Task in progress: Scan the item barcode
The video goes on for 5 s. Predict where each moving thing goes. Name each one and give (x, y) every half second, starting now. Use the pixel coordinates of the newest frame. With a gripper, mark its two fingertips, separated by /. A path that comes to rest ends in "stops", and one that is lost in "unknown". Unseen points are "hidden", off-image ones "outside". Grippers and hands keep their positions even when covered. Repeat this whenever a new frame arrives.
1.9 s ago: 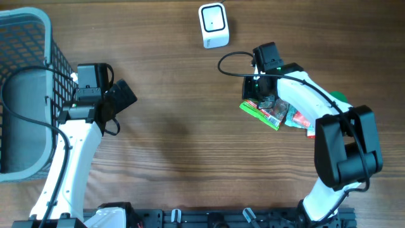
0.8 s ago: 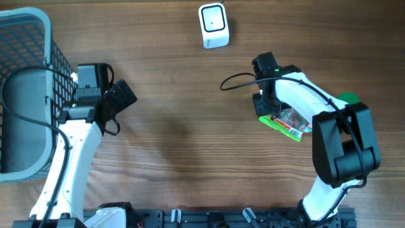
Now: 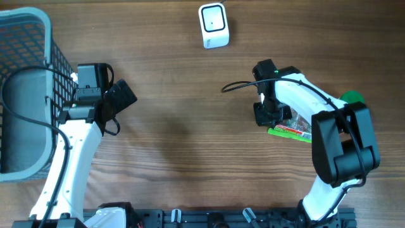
robot's right gripper: (270, 124)/(270, 124) (253, 104)/(273, 103) (246, 86)/(274, 86) (243, 71)/(270, 71) (243, 71)/(270, 71) (245, 59)/(274, 59) (291, 37)/(336, 32) (369, 94)/outside (357, 123)/outside (328, 113)/(370, 111) (300, 112)/(335, 109)

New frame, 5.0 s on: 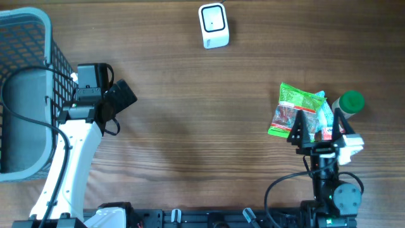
robot's left gripper: (98, 110)/(126, 93) (98, 110)/(126, 93) (98, 110)/(126, 93) (98, 110)/(126, 93) (96, 108)/(124, 90) (73, 104)/(105, 84) (57, 130)/(90, 112) (59, 168)/(93, 153) (52, 140)/(85, 130) (59, 116)/(94, 121) (80, 112)/(111, 113)
robot's right gripper: (300, 112)/(335, 109) (285, 120)/(320, 114) stops

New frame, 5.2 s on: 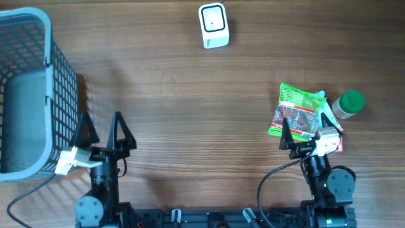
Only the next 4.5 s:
robot's left gripper: (86, 112)/(115, 111) (107, 123)/(135, 118) (107, 120)/(141, 121) (107, 120)/(141, 121) (102, 121)/(136, 120) stops

